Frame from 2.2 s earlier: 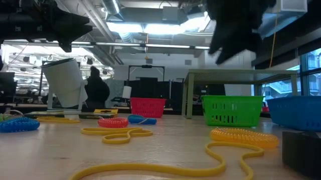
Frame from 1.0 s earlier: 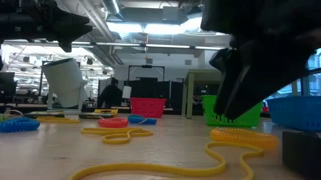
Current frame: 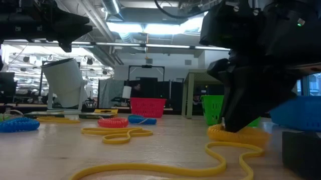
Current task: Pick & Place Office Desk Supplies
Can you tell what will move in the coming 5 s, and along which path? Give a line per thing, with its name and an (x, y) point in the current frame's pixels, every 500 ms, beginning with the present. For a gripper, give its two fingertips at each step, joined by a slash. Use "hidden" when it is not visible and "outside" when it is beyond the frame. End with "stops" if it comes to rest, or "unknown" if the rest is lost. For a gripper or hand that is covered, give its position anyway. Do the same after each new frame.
orange spiral wristband: (239, 136) (180, 17) hidden hidden (277, 60) (306, 84) (308, 87) (306, 91) hidden hidden hidden
robot's right gripper: (224, 133)/(223, 132) (176, 15)/(176, 16) outside outside (264, 53)/(265, 53) (303, 83)/(304, 82) (308, 87)/(309, 86) (305, 91)/(306, 90) (306, 96)/(309, 94) (307, 89)/(313, 85) (246, 27)/(244, 38)

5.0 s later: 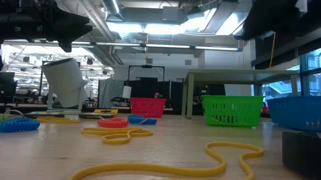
black block: (304, 153) (304, 153) (303, 150) (303, 146) (302, 143) hidden hidden (187, 19) (198, 31) (215, 53) (224, 80)
robot's right gripper: (246, 27)/(244, 38) (283, 111)/(264, 112) (318, 129)/(277, 130) outside/(294, 136) (304, 136)/(300, 135) (187, 5)/(187, 6) outside outside (209, 39)/(209, 40) (220, 51)/(221, 51) (228, 79)/(229, 79)

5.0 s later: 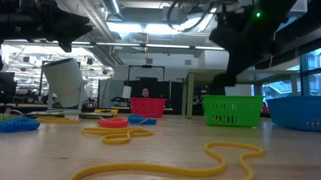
blue spiral wristband: (142, 120) (142, 120) (142, 120) (142, 120) (142, 120) (142, 120) (142, 120) (143, 120) (145, 120) (135, 102) (119, 74)
robot's right gripper: (228, 79)/(229, 79) (232, 85)/(233, 85) (232, 85)/(233, 84) (228, 84)/(235, 83) (187, 40)/(196, 46) (139, 60)/(147, 65) (133, 97)/(145, 99) (136, 116)/(144, 114) (140, 127)/(144, 124) (140, 123)/(140, 122) (106, 6)/(108, 8)

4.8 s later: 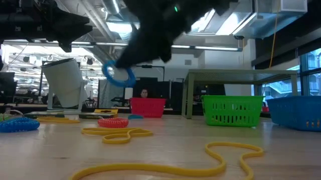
blue spiral wristband: (119, 74) hidden (177, 4) (271, 49) (306, 86) hidden hidden hidden hidden hidden hidden
robot's right gripper: (118, 65)/(119, 66) outside outside (266, 45)/(266, 45) (306, 81)/(307, 81) (320, 110)/outside (292, 76)/(297, 79) (205, 13)/(209, 25) (147, 46)/(154, 59) (117, 102)/(128, 101) (122, 123)/(134, 121)

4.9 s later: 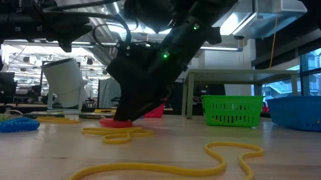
red spiral wristband: (116, 123) (124, 123) (136, 102) (155, 62) (169, 22) (200, 21) (246, 43) (309, 76) (313, 98) hidden hidden
robot's right gripper: (117, 122)/(130, 119) (128, 125)/(132, 124) (132, 106)/(134, 106) (150, 46)/(151, 46) (171, 13)/(171, 14) outside (226, 27)/(226, 29) (309, 69)/(309, 70) (319, 92)/(320, 92) outside outside

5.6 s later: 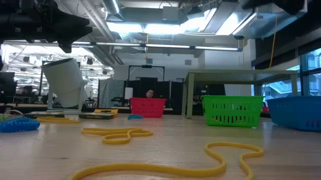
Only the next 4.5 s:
robot's left gripper: (93, 30)/(90, 23) (93, 26)/(90, 18) outside outside (126, 51)/(129, 48) (115, 88)/(114, 89) (112, 101)/(111, 102) (110, 115)/(109, 115) (108, 110)/(108, 111) (105, 109)/(105, 109)
robot's right gripper: outside/(243, 8) outside/(235, 7) (229, 8)/(231, 14) (220, 12)/(222, 13) (222, 19)/(224, 19) (219, 27)/(222, 25) (224, 41)/(227, 39) (227, 55)/(230, 51) stops

